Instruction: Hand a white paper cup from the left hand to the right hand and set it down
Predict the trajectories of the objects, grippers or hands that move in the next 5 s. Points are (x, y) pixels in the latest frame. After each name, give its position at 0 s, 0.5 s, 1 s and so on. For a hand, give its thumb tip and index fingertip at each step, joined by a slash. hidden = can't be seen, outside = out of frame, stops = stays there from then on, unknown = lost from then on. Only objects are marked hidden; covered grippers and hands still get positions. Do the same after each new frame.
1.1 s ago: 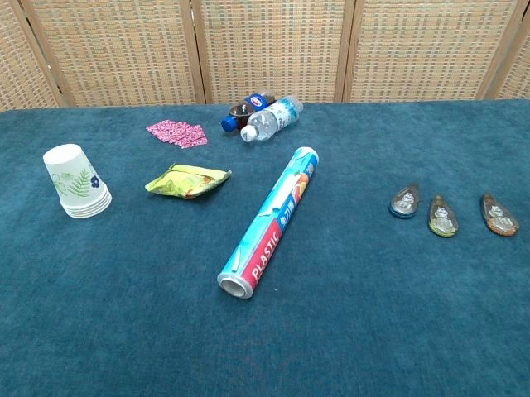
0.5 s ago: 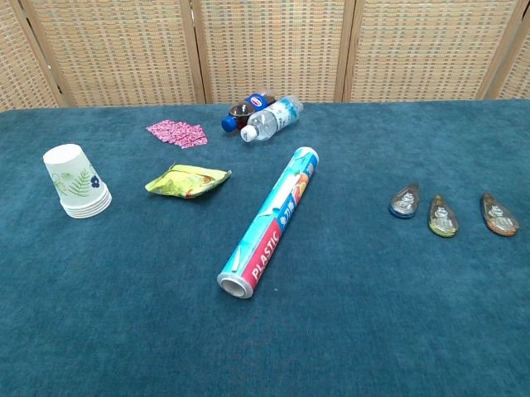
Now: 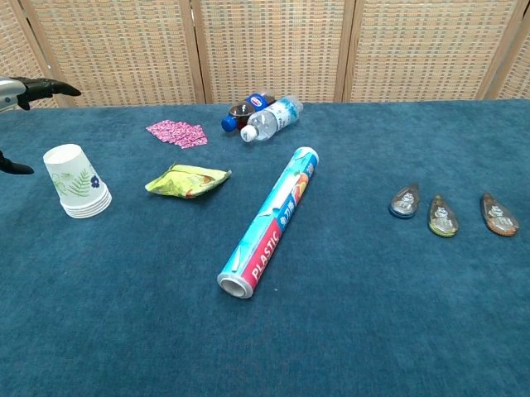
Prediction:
stack of white floral paper cups: (77, 180) (77, 180) (76, 171) (79, 144) (123, 88) (230, 97) (302, 103) (336, 104) (336, 103) (338, 99) (339, 97)
white floral paper cup: (80, 186) (80, 186) (80, 177) (85, 149) (134, 90) (240, 98) (312, 104) (346, 105) (347, 103) (348, 98) (350, 96)
left robot hand: (33, 171)/(80, 93) (56, 180)/(91, 129) (62, 174)/(84, 135) (64, 148)/(75, 112) (100, 91)/(101, 59) (205, 99)/(197, 75) (279, 101)/(265, 78) (313, 98)/(298, 75) (316, 103)/(303, 80) (317, 105)/(305, 84) (318, 107)/(307, 86)
right robot hand: outside outside outside outside outside outside (465, 90)/(423, 25) (410, 107)/(372, 50) (380, 95)/(348, 59) (371, 83)/(357, 66) (372, 81)/(367, 72)

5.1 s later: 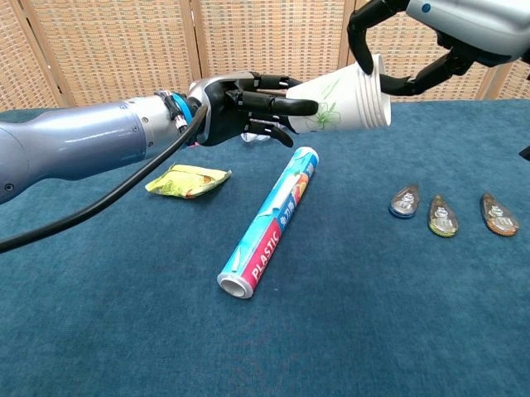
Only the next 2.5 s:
stack of white floral paper cups: (339, 97) (277, 86) (184, 90) (102, 133) (75, 169) (79, 179)
white floral paper cup: (350, 96) (398, 94) (455, 115) (486, 159) (492, 212) (499, 257)
left robot hand: (318, 108)/(307, 86) (260, 92)/(250, 70) (167, 95)/(167, 68) (87, 138)/(97, 107) (58, 170)/(78, 122) (56, 174)/(89, 101)
right robot hand: (372, 81)/(369, 74) (427, 74)/(427, 67) (494, 97)/(491, 91) (515, 146)/(493, 144) (499, 160)/(430, 161) (495, 149)/(390, 145)

